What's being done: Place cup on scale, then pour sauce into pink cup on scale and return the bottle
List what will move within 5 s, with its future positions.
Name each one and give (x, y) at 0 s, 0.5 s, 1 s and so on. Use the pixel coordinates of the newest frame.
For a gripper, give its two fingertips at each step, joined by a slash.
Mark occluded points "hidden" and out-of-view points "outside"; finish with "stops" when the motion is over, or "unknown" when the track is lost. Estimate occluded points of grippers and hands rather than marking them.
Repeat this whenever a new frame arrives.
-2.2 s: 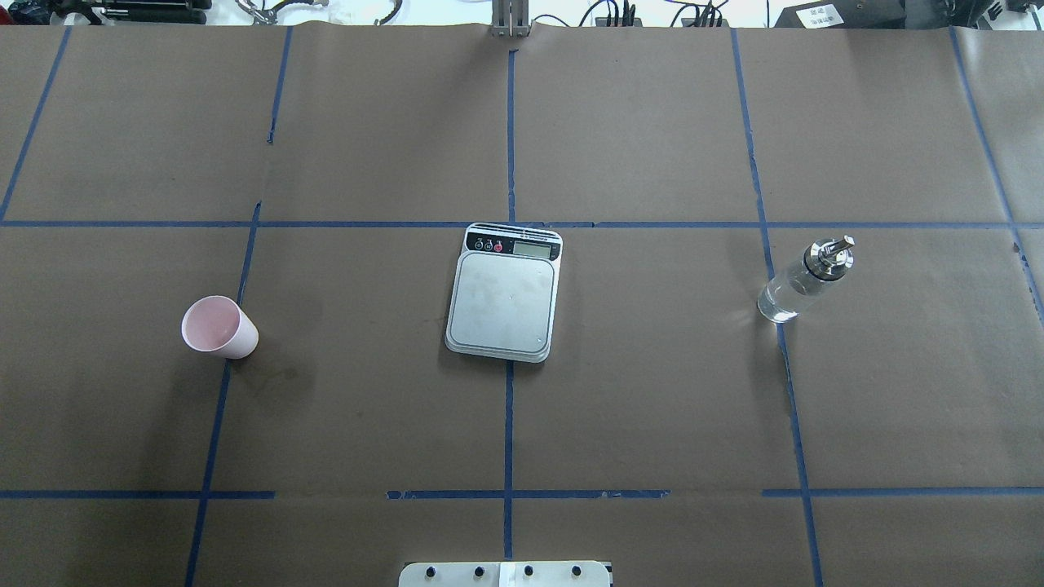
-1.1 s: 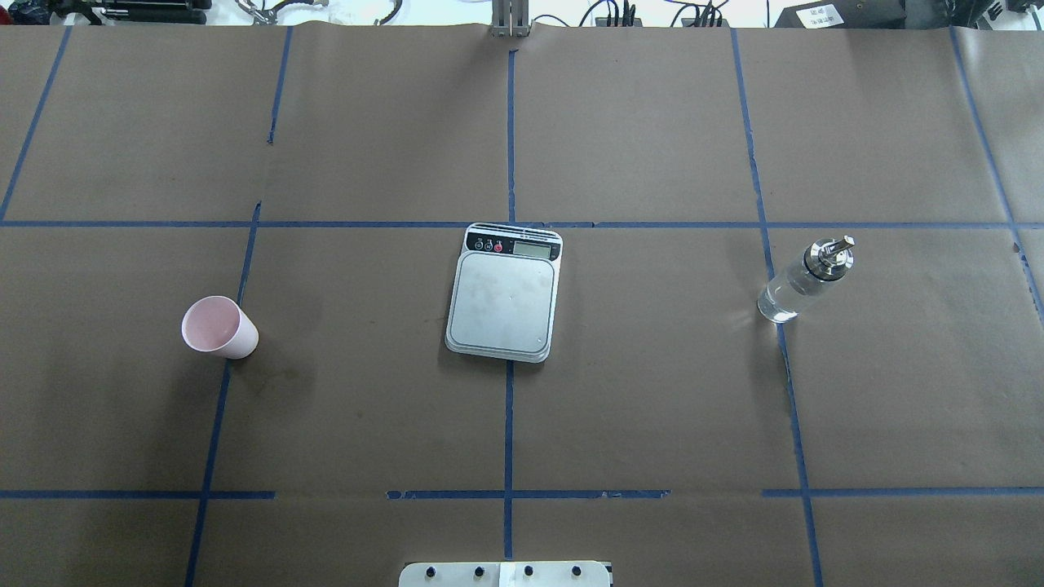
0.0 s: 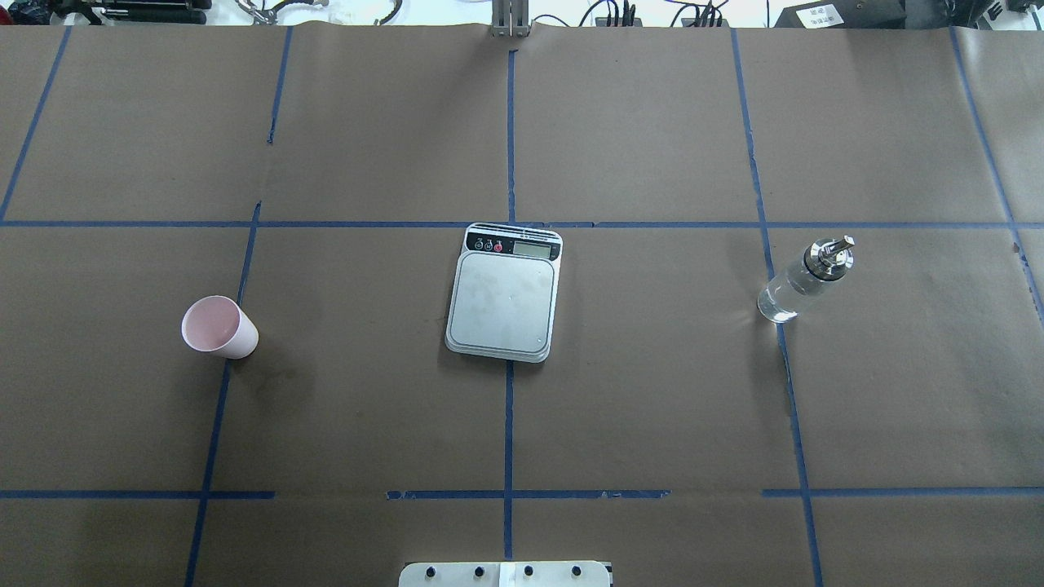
pink cup: (220, 328) (220, 328) (220, 328) (220, 328) (221, 328) (223, 329) (264, 314) (393, 273) (490, 276) (504, 289) (502, 291)
robot's left gripper: outside outside/(26, 174) (98, 265)/(143, 263) (131, 306)/(172, 305) (171, 323)/(208, 324) (191, 328)/(200, 328) (230, 310)/(231, 310) (377, 263)/(379, 263) (471, 270)/(473, 270) (477, 284)/(478, 284) (472, 286)/(484, 285)

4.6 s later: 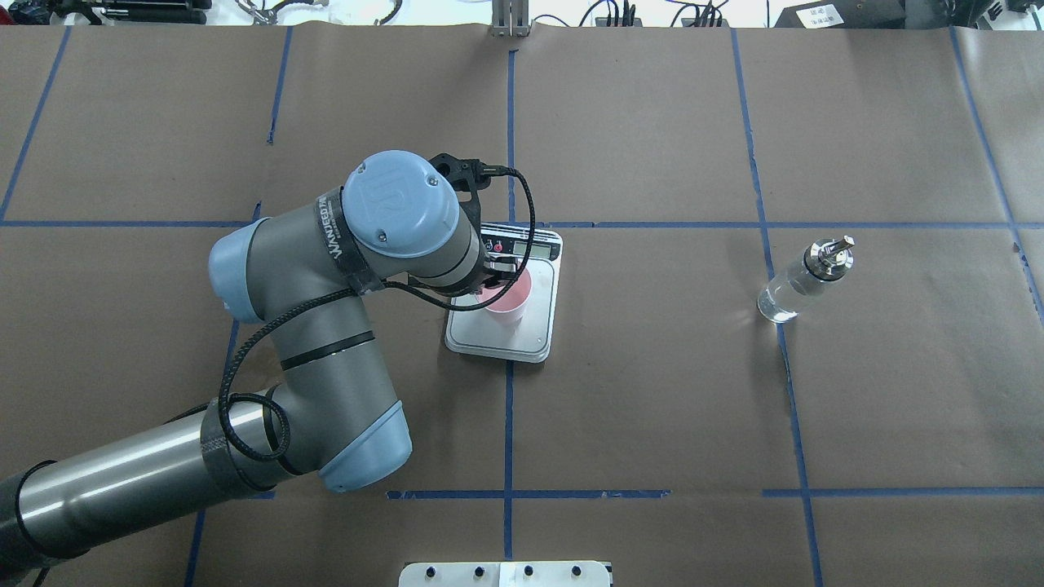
robot's left gripper: (477, 285)/(478, 285) (466, 285)/(489, 285) (402, 262)/(471, 267) (207, 147)/(280, 175) outside outside outside outside outside outside outside
robot's right gripper: outside outside outside (1012, 167)/outside (841, 249)/(914, 252) (775, 308)/(847, 307) (790, 326)/(854, 322) (772, 320)/(833, 315) (772, 311)/(833, 307) (768, 303)/(830, 299) (768, 298)/(829, 294)

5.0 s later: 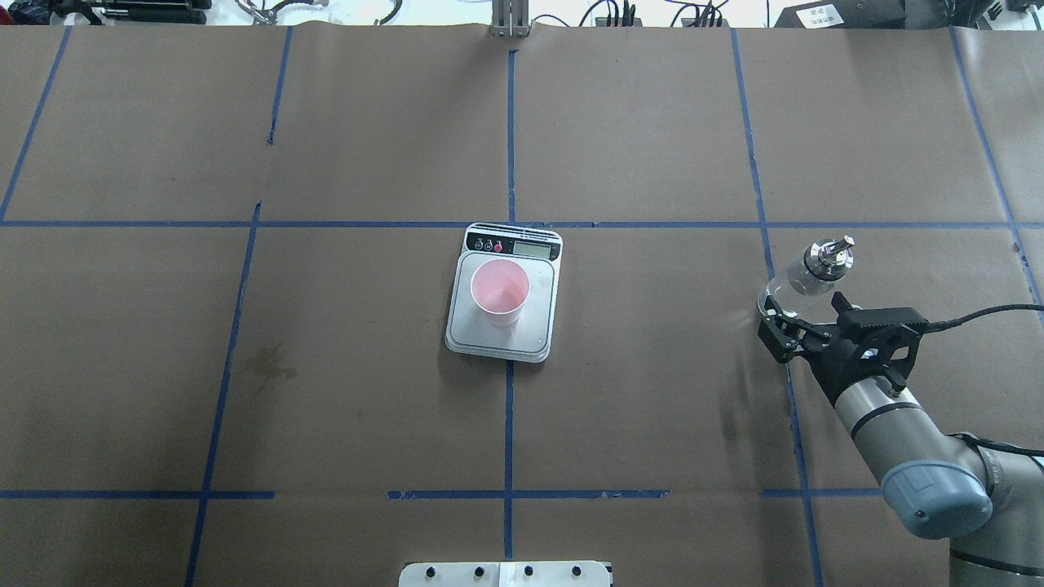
clear glass bottle with metal spout: (803, 282) (803, 282) (800, 279) (799, 271) (778, 252) (740, 235) (699, 233) (659, 231) (630, 232) (622, 240) (618, 246)
robot's right gripper: (769, 297)/(830, 294) (766, 278)/(828, 277) (762, 264)/(819, 264) (766, 250)/(810, 250) (741, 236)/(789, 227) (707, 222)/(755, 209) (672, 217)/(719, 196) (627, 220)/(663, 193) (617, 224)/(643, 198) (613, 231)/(634, 207) (611, 237)/(627, 213)

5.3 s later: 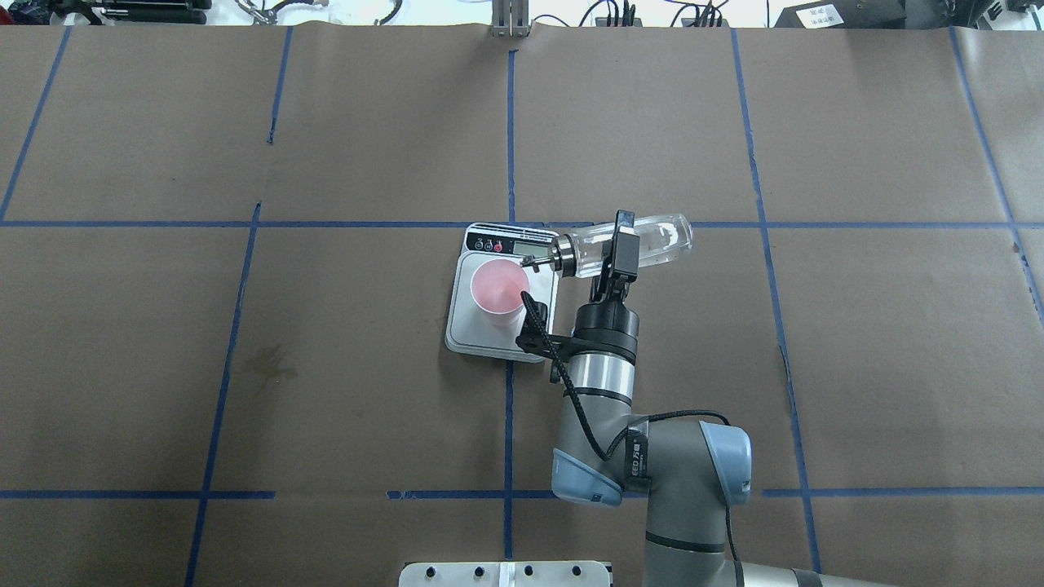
robot's right gripper: (612, 235)/(625, 212) (614, 230)/(621, 207) (614, 225)/(620, 203) (616, 224)/(621, 202) (616, 223)/(621, 201) (616, 221)/(621, 200) (616, 221)/(621, 199) (615, 221)/(620, 200) (606, 226)/(622, 204) (581, 235)/(615, 214) (571, 230)/(615, 213)

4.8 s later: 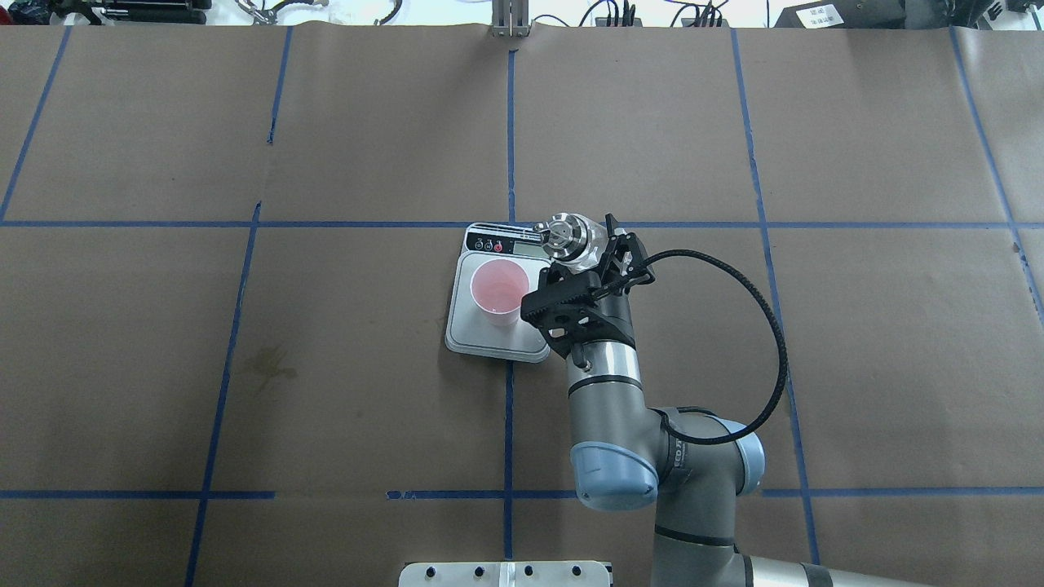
clear glass bottle with metal spout: (589, 246) (610, 224) (633, 203) (726, 203) (764, 218) (769, 258) (773, 276) stops
robot's right gripper: (567, 235)/(609, 217) (590, 211)/(634, 196) (624, 192)/(669, 179) (697, 190)/(742, 184) (728, 220)/(775, 219) (732, 242)/(777, 242) (739, 254)/(782, 252) stops

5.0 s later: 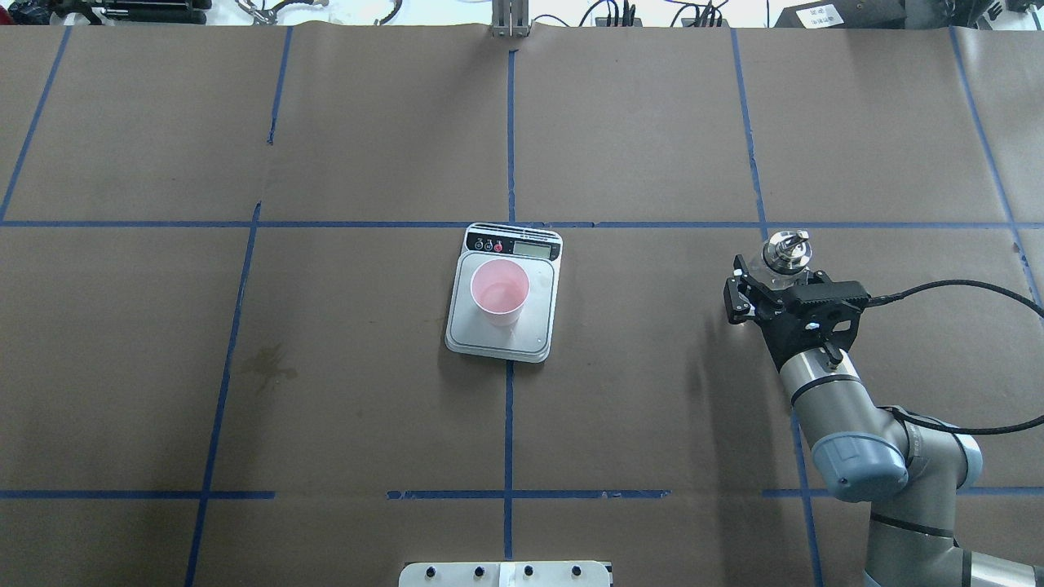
robot's right gripper: (738, 257)/(781, 253) (738, 258)/(781, 255) (731, 263)/(793, 258) (738, 263)/(800, 259) (740, 264)/(802, 260) (753, 285)/(816, 280) (811, 311)/(873, 304) (851, 299)/(918, 286) (911, 225)/(986, 203) (954, 155)/(1032, 131) outside

